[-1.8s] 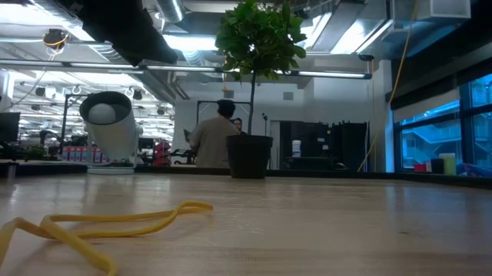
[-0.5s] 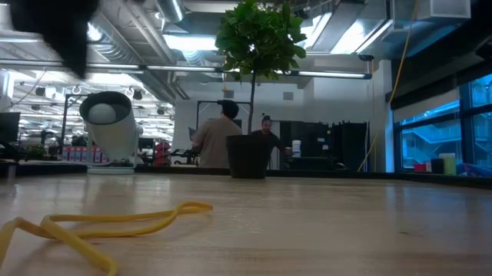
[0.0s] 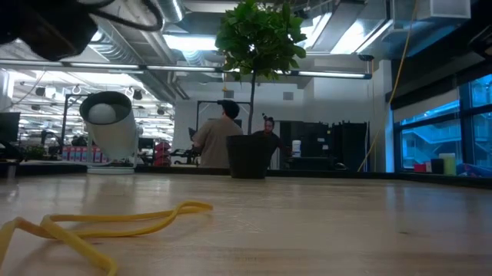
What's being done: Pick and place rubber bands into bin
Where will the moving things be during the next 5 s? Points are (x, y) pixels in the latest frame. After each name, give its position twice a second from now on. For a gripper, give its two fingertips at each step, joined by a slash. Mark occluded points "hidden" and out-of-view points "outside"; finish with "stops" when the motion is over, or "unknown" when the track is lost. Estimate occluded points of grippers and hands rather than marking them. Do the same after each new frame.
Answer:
robot's left gripper: outside outside outside (306, 25)/(306, 25) outside outside outside outside (446, 68)/(456, 63) (348, 107)/(348, 107) (175, 81)/(175, 81)

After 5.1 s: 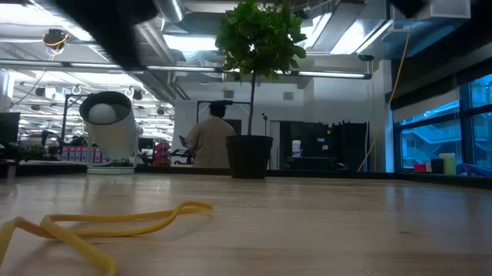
yellow rubber band: (91, 232) (91, 232) (90, 232) (192, 196) (346, 142) hidden hidden hidden hidden hidden hidden
robot's left gripper: (139, 77)/(139, 77) (22, 77)/(22, 77) outside outside (69, 74)/(69, 74) (189, 60)/(189, 60) (230, 65)/(230, 65) (232, 67)/(232, 67) (235, 67)/(235, 67) (204, 66)/(204, 66) (150, 55)/(150, 55)
robot's right gripper: outside (237, 94)/(238, 96) (190, 224)/(188, 208) (245, 204)/(245, 204) outside outside outside outside outside outside outside

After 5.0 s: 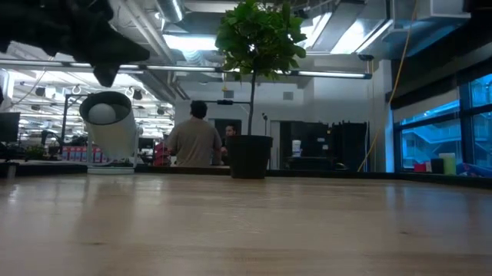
robot's left gripper: (150, 55)/(150, 55) (134, 52)/(134, 52) (129, 56)/(129, 56) (126, 64)/(126, 64) stops
robot's right gripper: outside (484, 71)/(477, 89) (484, 71)/(477, 89) (485, 72)/(476, 89) (421, 88)/(420, 88) (408, 102)/(408, 102) (424, 52)/(424, 52) (417, 55)/(417, 55) (425, 49)/(425, 49) (425, 50)/(423, 51) (426, 49)/(422, 52)

